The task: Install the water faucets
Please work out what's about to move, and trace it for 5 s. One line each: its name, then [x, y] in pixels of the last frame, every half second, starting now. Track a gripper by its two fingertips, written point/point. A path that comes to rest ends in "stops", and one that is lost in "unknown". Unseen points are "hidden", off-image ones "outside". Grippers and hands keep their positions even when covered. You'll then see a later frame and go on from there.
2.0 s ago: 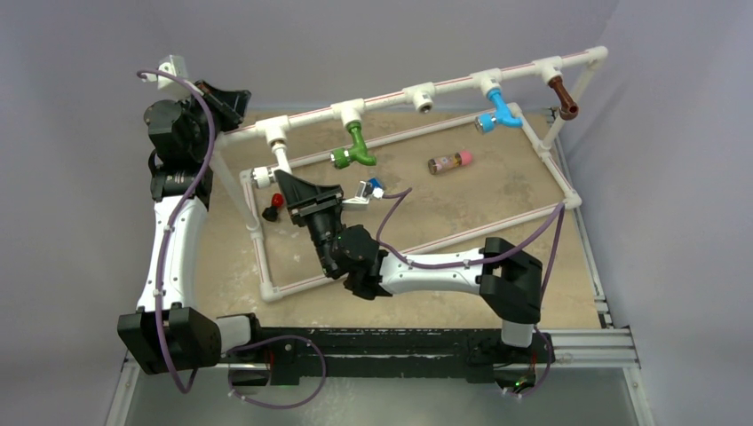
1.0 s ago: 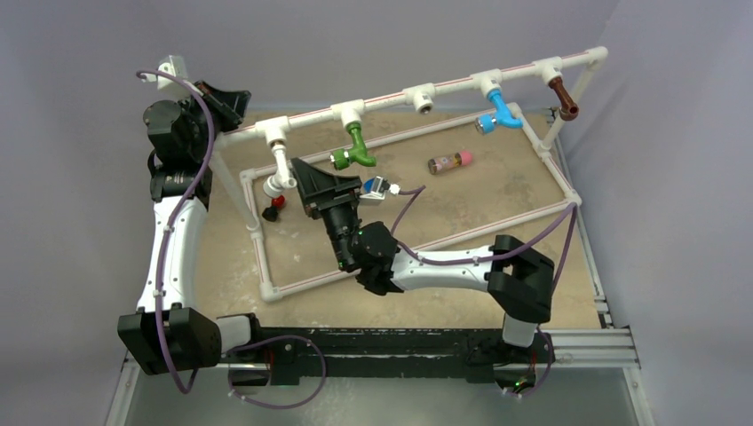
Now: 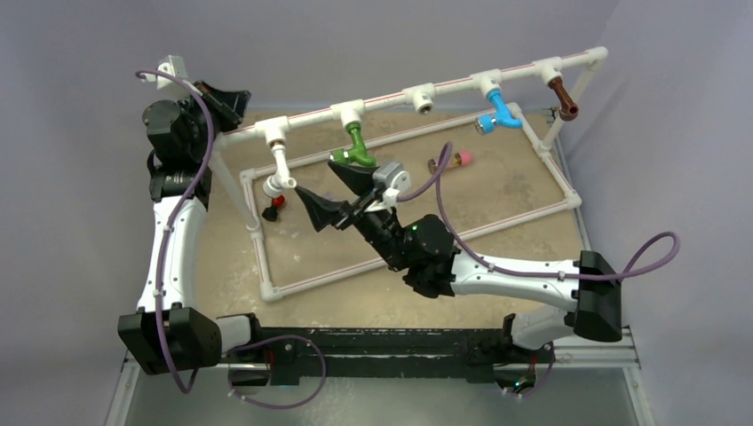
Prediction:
robot's right gripper: [298, 185]/[328, 162] [310, 197]/[323, 164] [302, 184]/[295, 164] [285, 176]/[273, 159] [283, 175]/[273, 163] [286, 167]/[284, 163] [282, 169]/[287, 163] [274, 173]/[284, 170] [272, 174]/[280, 174] [271, 172]/[274, 174] [271, 171]/[272, 174]

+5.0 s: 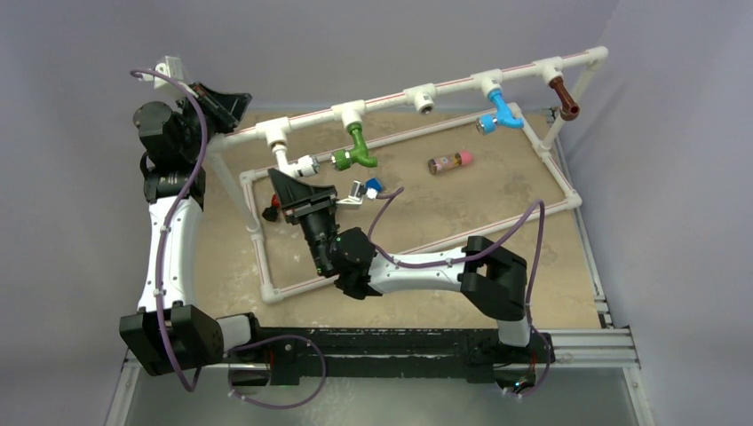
robot's right gripper: [271, 170]/[272, 173] [272, 167]/[272, 174] [274, 171]/[277, 179] [289, 179]/[296, 185] [309, 187]/[327, 186] [312, 204]/[346, 178] [310, 206]/[323, 181] [286, 186]/[286, 168] [288, 176]/[284, 157] [283, 167]/[282, 161] [281, 166]/[284, 160]

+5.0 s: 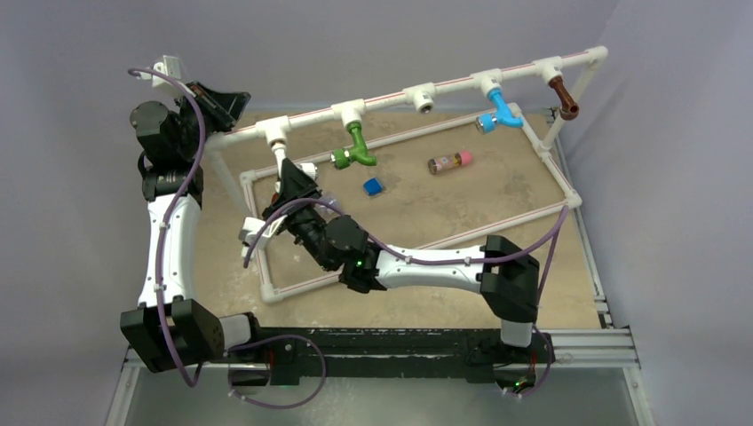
white faucet: [293, 171] [286, 173] [280, 173] stops
robot's right gripper: [281, 166]/[284, 160] [275, 166]/[284, 162] [274, 164]/[283, 164] [275, 163]/[279, 166] [276, 161]/[276, 165] [279, 158]/[279, 167] [284, 160]/[284, 171] [294, 165]/[295, 177] [307, 176]/[316, 183] [306, 183]/[335, 167] [304, 199]/[325, 164]

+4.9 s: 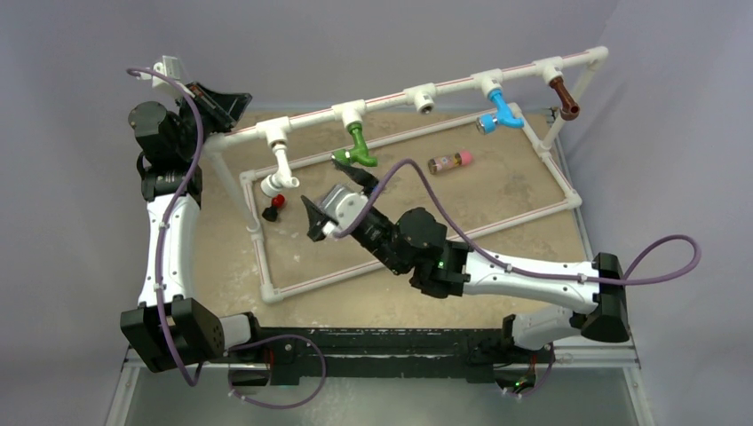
white faucet: [279, 173] [279, 173] [279, 173] [279, 173] [277, 173] [274, 172] [277, 170] [287, 169] [297, 167] [301, 169] [302, 172]
robot's left gripper: [254, 102]/[254, 102] [254, 102]/[254, 102] [254, 102]/[254, 102] [253, 102]/[253, 102] [253, 102]/[253, 102] [253, 101]/[253, 101] [252, 101]/[252, 101] [251, 100]/[251, 100] [251, 109]/[251, 109] [277, 169]/[277, 169] [277, 167]/[277, 167]
robot's right gripper: [303, 194]/[330, 160] [307, 193]/[309, 169] [294, 189]/[286, 173] [284, 178]/[275, 164] [283, 172]/[276, 161] [287, 164]/[285, 160] [283, 167]/[287, 160] [272, 171]/[282, 168] [275, 173]/[282, 173] stops

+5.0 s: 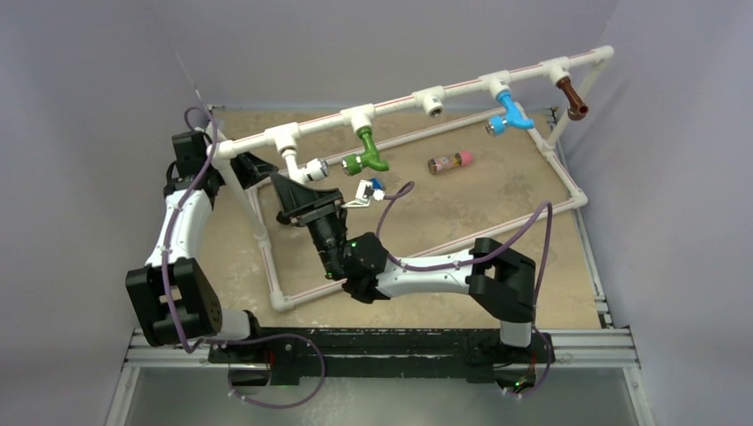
white faucet: [302, 172] [304, 175] [304, 175] [304, 175] [304, 175] [304, 176] [303, 178] [302, 180] [299, 181] [295, 182] [292, 184]
red and black knob: [287, 209] hidden [306, 212] [306, 212] [306, 212] hidden hidden hidden hidden hidden [306, 212]
robot's left gripper: [276, 166]/[276, 166] [262, 137]/[262, 137] [243, 101]/[243, 101] [256, 92]/[256, 92] [268, 99]/[268, 99] [259, 106]/[259, 106] stops
robot's right gripper: [273, 174]/[279, 177] [273, 185]/[284, 186] [290, 208]/[309, 206] [318, 207]/[349, 191] [327, 206]/[354, 180] [292, 195]/[308, 174] [282, 191]/[293, 170] [286, 180]/[290, 173] [288, 173]/[295, 168] [288, 172]/[301, 168] [292, 175]/[301, 176]

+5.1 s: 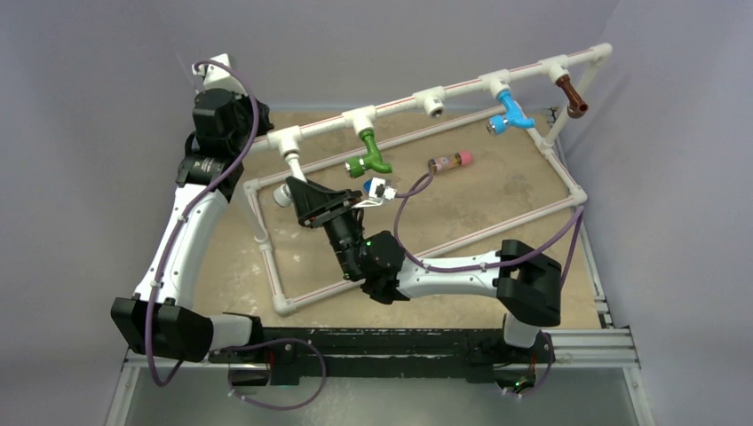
robot's right gripper: [292, 175]/[300, 176] [292, 172]/[292, 177] [299, 171]/[297, 179] [307, 174]/[304, 184] [321, 185]/[323, 190] [317, 201]/[337, 187] [313, 202]/[338, 167] [310, 207]/[311, 182] [296, 193]/[289, 175] [294, 186]/[287, 172] [290, 174]/[289, 170]

